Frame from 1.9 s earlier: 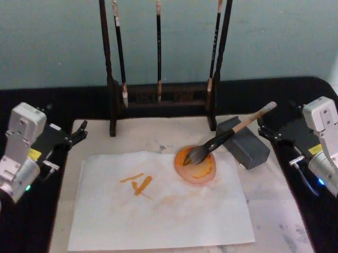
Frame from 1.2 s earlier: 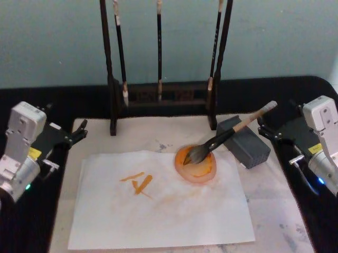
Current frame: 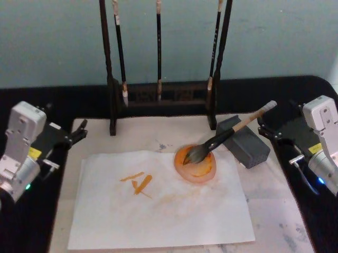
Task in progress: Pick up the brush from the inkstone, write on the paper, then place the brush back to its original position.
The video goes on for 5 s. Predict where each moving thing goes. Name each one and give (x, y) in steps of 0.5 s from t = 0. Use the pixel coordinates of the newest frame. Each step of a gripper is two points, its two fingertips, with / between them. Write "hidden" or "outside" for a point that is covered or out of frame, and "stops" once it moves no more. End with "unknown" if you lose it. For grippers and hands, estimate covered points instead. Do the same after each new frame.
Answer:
robot's right gripper: (259, 117)/(289, 100) (259, 117)/(289, 100) (260, 118)/(291, 102) (262, 120)/(290, 115) (263, 120)/(283, 130) (261, 116)/(277, 130) (255, 106)/(269, 122) (249, 101)/(263, 117) (247, 101)/(261, 117) (248, 101)/(261, 118) (248, 99)/(262, 115)

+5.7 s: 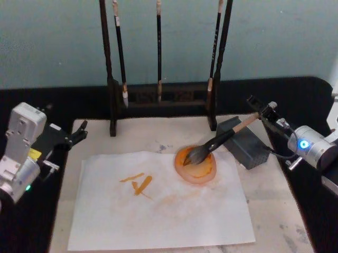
large calligraphy brush: (228, 134) (228, 134) (228, 134) (228, 134) (228, 134) (228, 134) (228, 134) (229, 135) (230, 136) (230, 132) (226, 120)
robot's right gripper: (246, 94)/(260, 110) (245, 96)/(259, 113) (248, 93)/(259, 111) (248, 90)/(257, 110) (247, 92)/(256, 112) (247, 91)/(256, 111) (248, 94)/(254, 108) (250, 99)/(253, 104) (252, 102)/(253, 103) (252, 99)/(253, 100) (251, 77)/(251, 77)

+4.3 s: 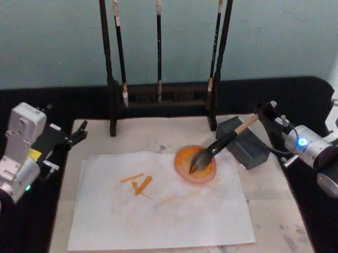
large calligraphy brush: (230, 137) (229, 124) (223, 113) (212, 112) (193, 114) (176, 125) (158, 136) (140, 147) (137, 150) (138, 154) (142, 157)
robot's right gripper: (252, 102)/(253, 103) (252, 87)/(252, 88) (241, 65)/(242, 65) (216, 62)/(216, 61) (187, 70)/(188, 70) (154, 85)/(155, 84) (133, 99)/(134, 99) (123, 108)/(124, 107) (119, 111)/(120, 110) (119, 115)/(120, 114) (122, 119)/(123, 118)

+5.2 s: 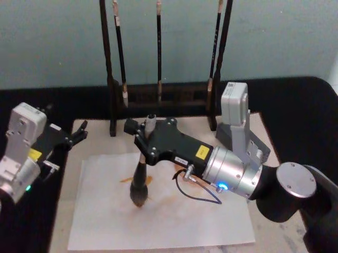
large calligraphy brush: (144, 158) (150, 161) (155, 151) (167, 125) (186, 117) (207, 113) (221, 113) (226, 118) (227, 122) (228, 126) (229, 127)
robot's right gripper: (125, 121)/(126, 120) (132, 126)/(133, 125) (139, 111)/(140, 111) (163, 74)/(164, 74) (190, 67)/(191, 67) (221, 66)/(222, 67) (241, 69)/(242, 70) (248, 77)/(248, 78) (250, 83)/(250, 84) (248, 89)/(249, 90) (251, 91)/(251, 92)

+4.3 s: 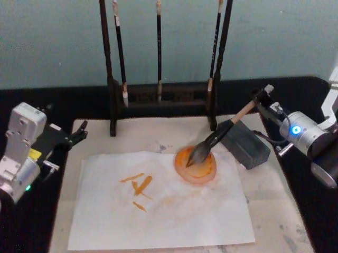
large calligraphy brush: (227, 126) (228, 127) (229, 127) (231, 129) (232, 131) (232, 133) stops
robot's right gripper: (249, 87)/(250, 88) (249, 91)/(249, 91) (254, 92)/(254, 92) (258, 94)/(258, 94) (258, 98)/(259, 98) (260, 100)/(260, 101) (261, 102)/(262, 103) (260, 101)/(262, 103) (258, 95)/(263, 107) (256, 90)/(265, 112) (256, 96)/(265, 117)

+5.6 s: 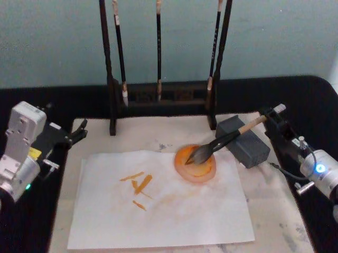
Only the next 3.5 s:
robot's right gripper: (263, 108)/(271, 130) (258, 109)/(268, 128) (227, 112)/(254, 109) (212, 124)/(244, 109) stops

